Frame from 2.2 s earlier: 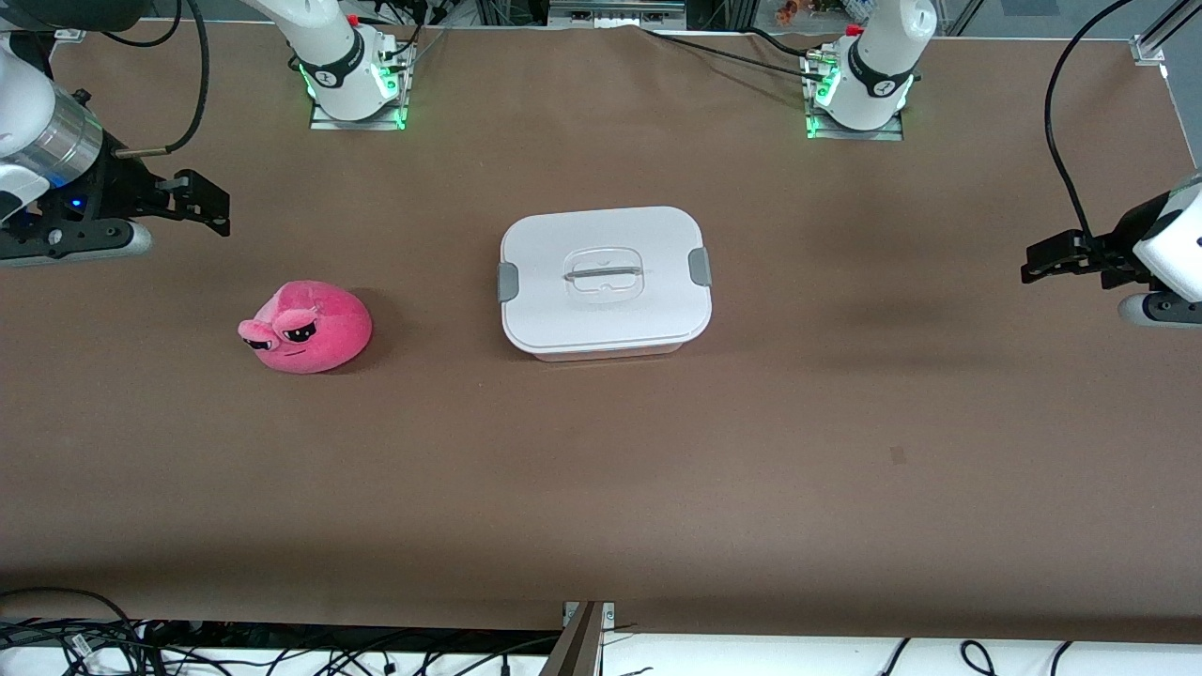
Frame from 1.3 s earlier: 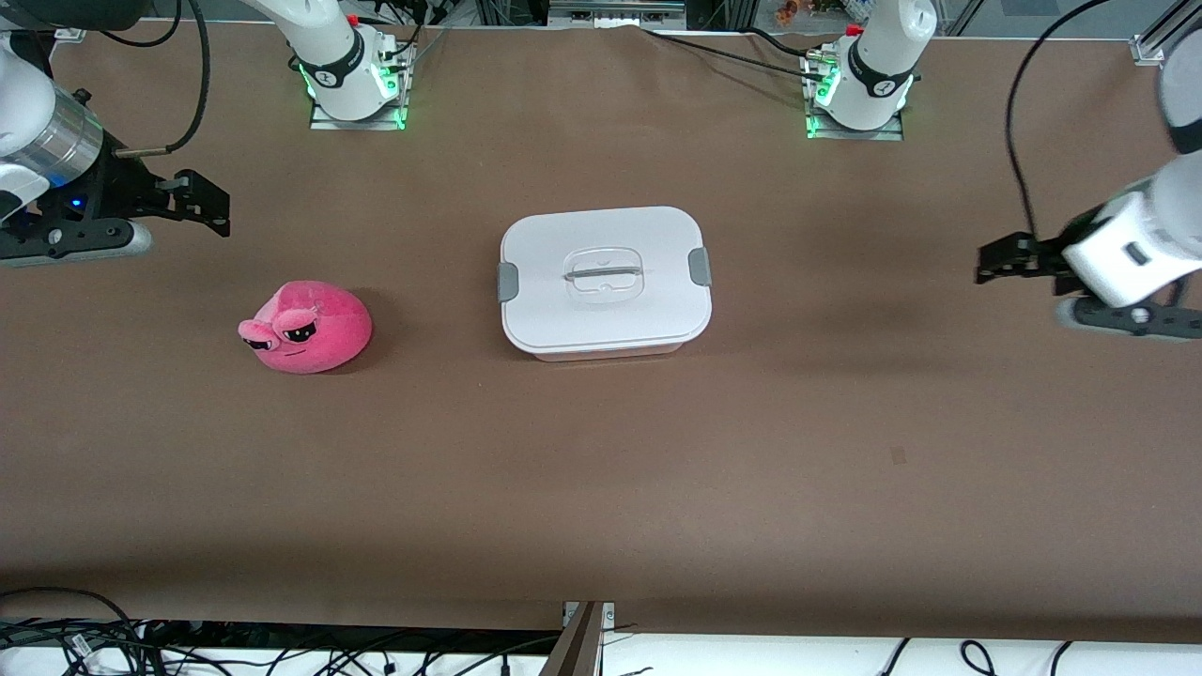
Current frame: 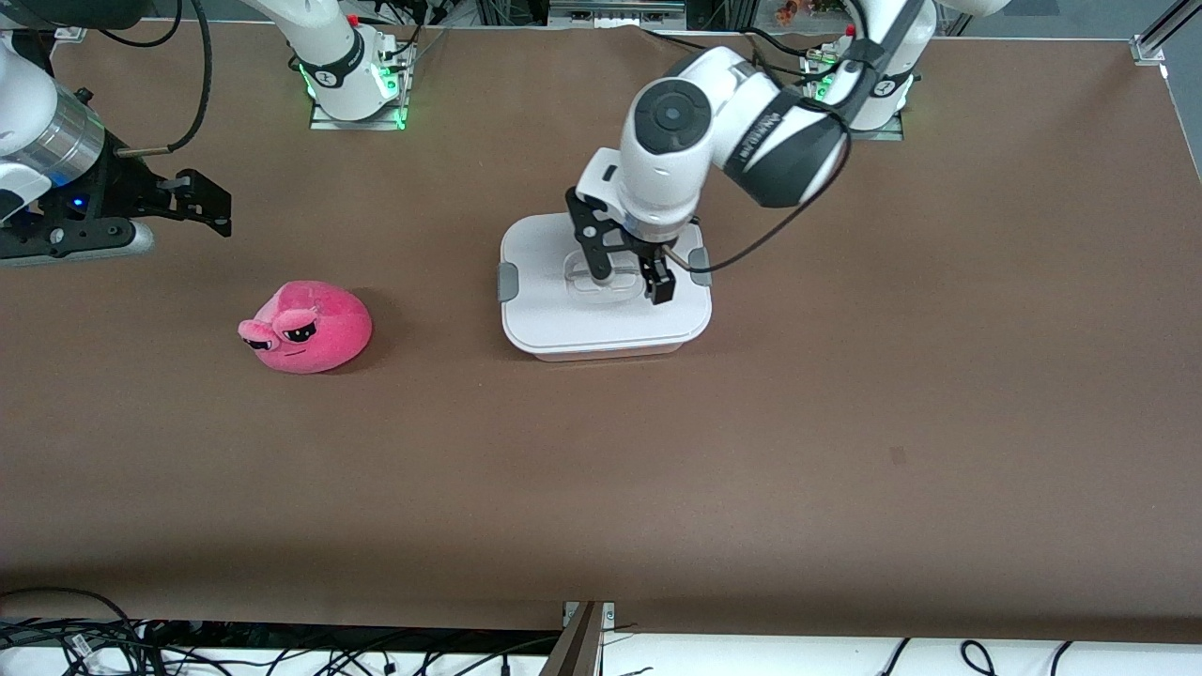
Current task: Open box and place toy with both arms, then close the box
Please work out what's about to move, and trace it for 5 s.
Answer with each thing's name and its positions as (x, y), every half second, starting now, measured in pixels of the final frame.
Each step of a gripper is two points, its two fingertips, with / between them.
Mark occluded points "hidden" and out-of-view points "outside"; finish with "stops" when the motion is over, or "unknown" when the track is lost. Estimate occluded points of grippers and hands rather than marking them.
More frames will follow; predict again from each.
white box lid with handle: (605, 278) (605, 278) (605, 278) (605, 279) (605, 281) (613, 278) (686, 296) (846, 341) (980, 348) (1028, 351) (1030, 351)
robot's left gripper: (632, 240)/(652, 293) (612, 251)/(622, 301) (607, 250)/(615, 299) (609, 266)/(613, 289) (609, 272)/(610, 276) (609, 261)/(610, 264) (671, 267)/(672, 271) (883, 331)/(886, 335) (1021, 342)/(1023, 346) (1051, 342)/(1053, 347) (1049, 342)/(1051, 347)
robot's right gripper: (146, 238)/(225, 231) (145, 239)/(224, 232) (145, 239)/(224, 232) (146, 239)/(225, 232) (145, 239)/(225, 232) (146, 242)/(225, 234) (170, 262)/(246, 254) (213, 288)/(278, 278) (233, 276)/(290, 265) (242, 296)/(297, 284) (259, 314)/(311, 303)

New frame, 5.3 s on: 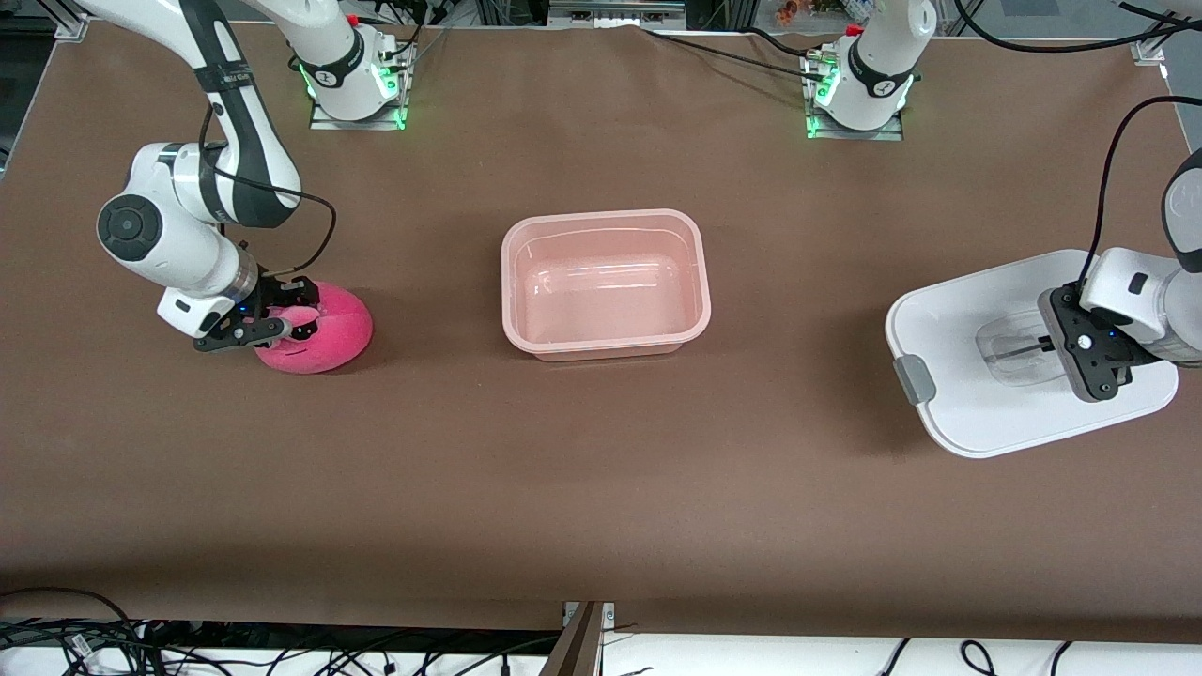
pink plush toy: (308, 327) (308, 328) (312, 327) (388, 311) (490, 276) (544, 263) (557, 278) (571, 287) (587, 292) (604, 298) (614, 297)
robot's right gripper: (269, 316)/(310, 307) (286, 315)/(293, 313) (289, 314)/(294, 312) (365, 293)/(369, 289) (484, 250)/(485, 244) (538, 240)/(539, 235) (551, 259)/(551, 254) (561, 283)/(562, 278) (584, 304)/(585, 286) (608, 309)/(621, 266) (581, 293)/(604, 245)

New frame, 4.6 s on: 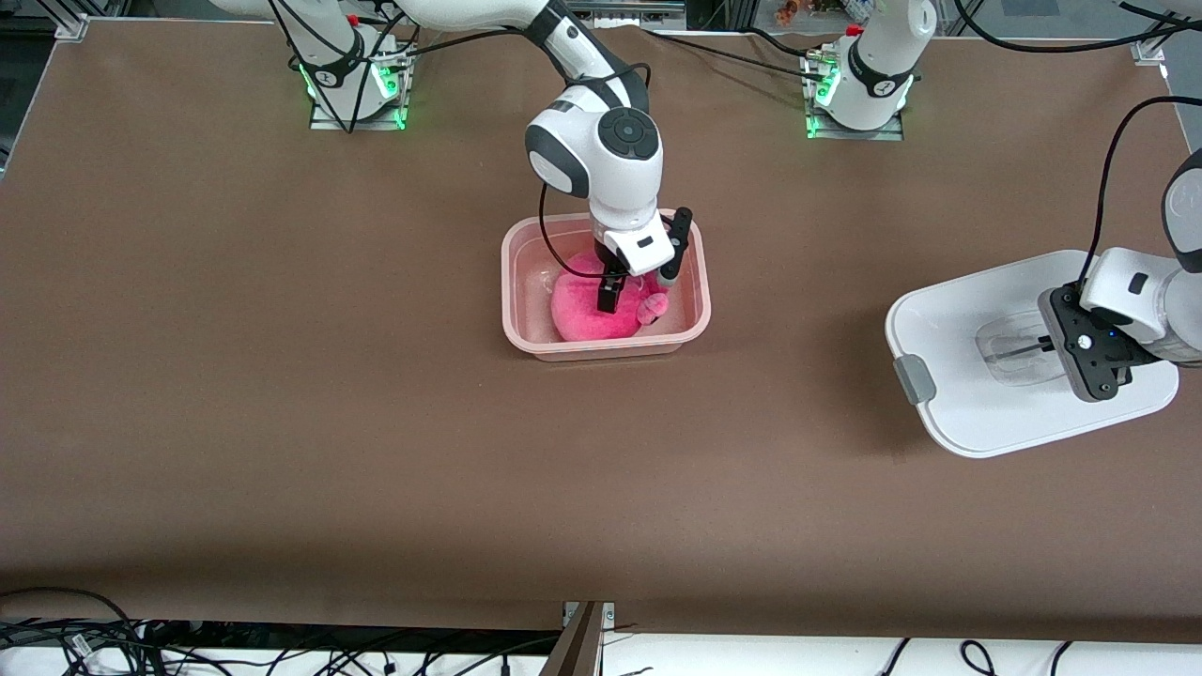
white box lid with handle: (1031, 351) (1011, 353) (854, 326) (660, 291) (616, 277) (601, 273) (603, 279) stops
robot's left gripper: (1049, 342)/(1051, 347) (1041, 343)/(1043, 347) (858, 325)/(859, 330) (655, 277)/(655, 281) (595, 244)/(596, 248) (605, 264)/(606, 267) (605, 268)/(606, 272) (612, 277)/(612, 281) stops
robot's right gripper: (610, 309)/(623, 265) (559, 293)/(587, 244) (334, 328)/(386, 276) (176, 231)/(246, 199) (146, 208)/(222, 186) (142, 215)/(217, 196) (136, 224)/(213, 204) (144, 228)/(219, 207) stops

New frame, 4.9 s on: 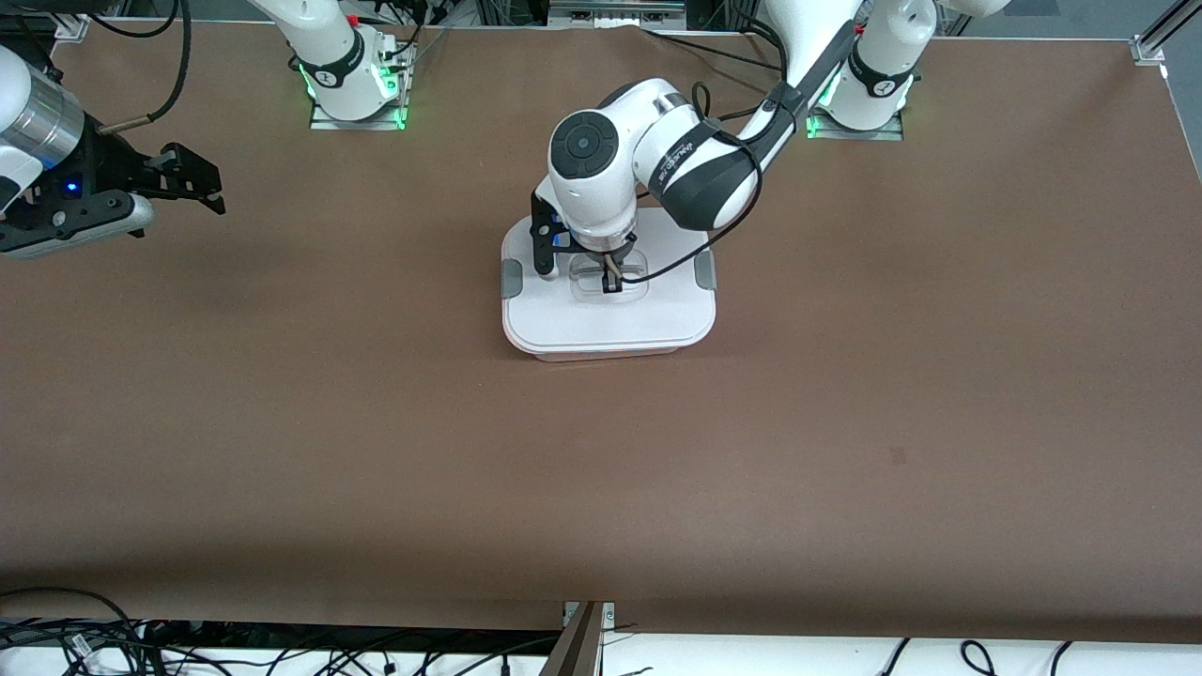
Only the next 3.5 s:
robot's left gripper: (615, 269)/(615, 273) (609, 263)/(609, 267) (610, 267)/(610, 271) (620, 266)/(629, 302) (707, 324)/(742, 376) (904, 400)/(963, 441) (993, 338)/(1070, 351) (1017, 281)/(1093, 280)

